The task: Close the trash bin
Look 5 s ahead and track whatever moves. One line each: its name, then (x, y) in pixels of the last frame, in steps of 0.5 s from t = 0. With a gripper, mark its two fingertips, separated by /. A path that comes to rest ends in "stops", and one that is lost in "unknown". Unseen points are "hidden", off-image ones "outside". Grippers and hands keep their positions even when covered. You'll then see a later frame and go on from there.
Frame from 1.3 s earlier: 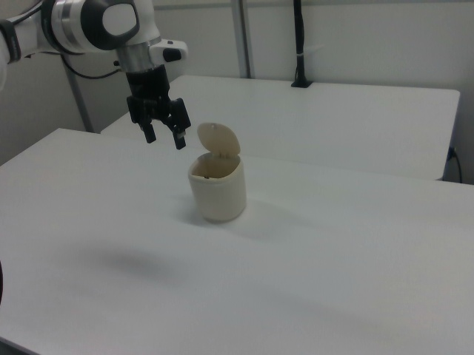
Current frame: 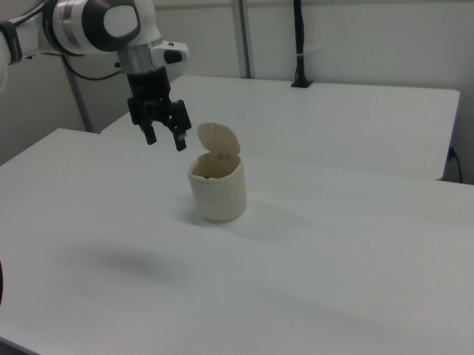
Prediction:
beige trash bin lid: (218, 140) (218, 140) (218, 140) (218, 140) (218, 140) (218, 140) (218, 140) (217, 145) (216, 157) (216, 161) (216, 164)
gripper: (182, 149)/(155, 144) (182, 151)/(155, 145) (180, 155)/(157, 150) (178, 149)/(173, 148) (196, 127)/(193, 127) (212, 103)/(210, 103) (220, 111)/(218, 110) (219, 136)/(217, 136) (214, 155)/(213, 155) (213, 169)/(212, 169) (212, 167)/(211, 167)

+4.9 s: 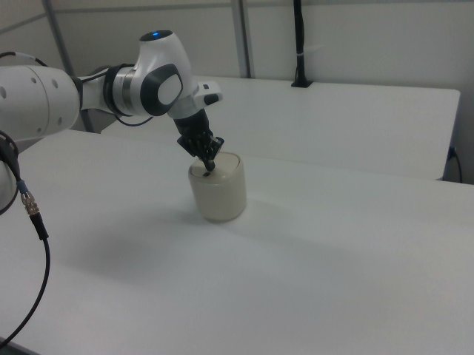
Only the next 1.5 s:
gripper: (213, 169)/(212, 168) (195, 157)/(187, 155) (183, 145)/(154, 141) (172, 150)/(142, 144)

